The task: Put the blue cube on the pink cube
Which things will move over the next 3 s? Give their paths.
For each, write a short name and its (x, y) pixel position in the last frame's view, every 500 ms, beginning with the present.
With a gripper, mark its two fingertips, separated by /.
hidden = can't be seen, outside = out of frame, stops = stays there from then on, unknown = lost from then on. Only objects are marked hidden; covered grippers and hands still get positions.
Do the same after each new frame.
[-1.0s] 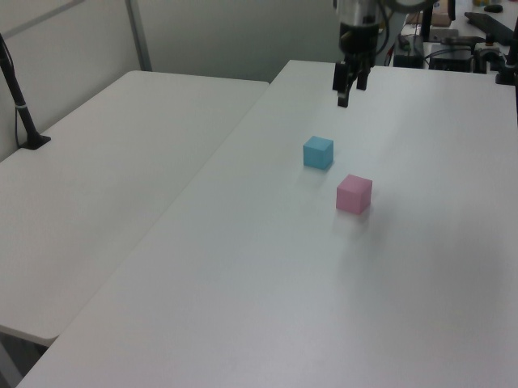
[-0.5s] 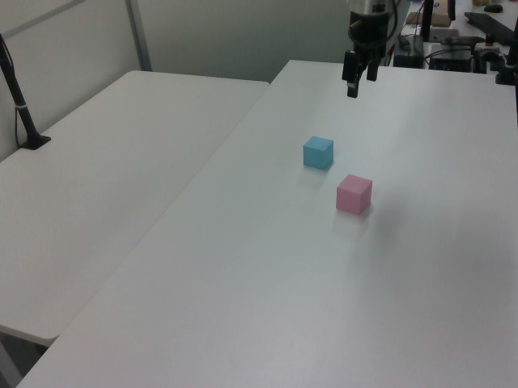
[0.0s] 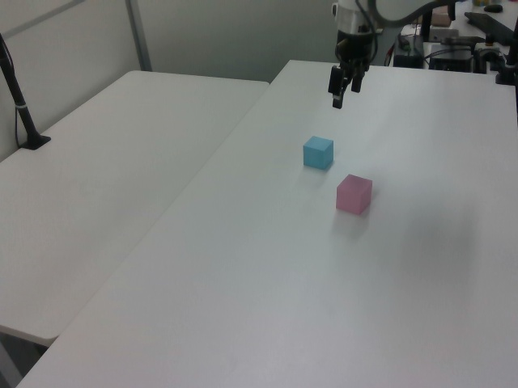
blue cube: (318, 153) (318, 153) (315, 154) (324, 145) (349, 163) (359, 171) (359, 171)
black robot gripper: (337, 108)/(355, 91) (317, 155)/(334, 138) (310, 159)/(323, 146) (319, 151)/(329, 137) (346, 169)/(353, 155) (351, 166)/(362, 149) (347, 160)/(362, 141)

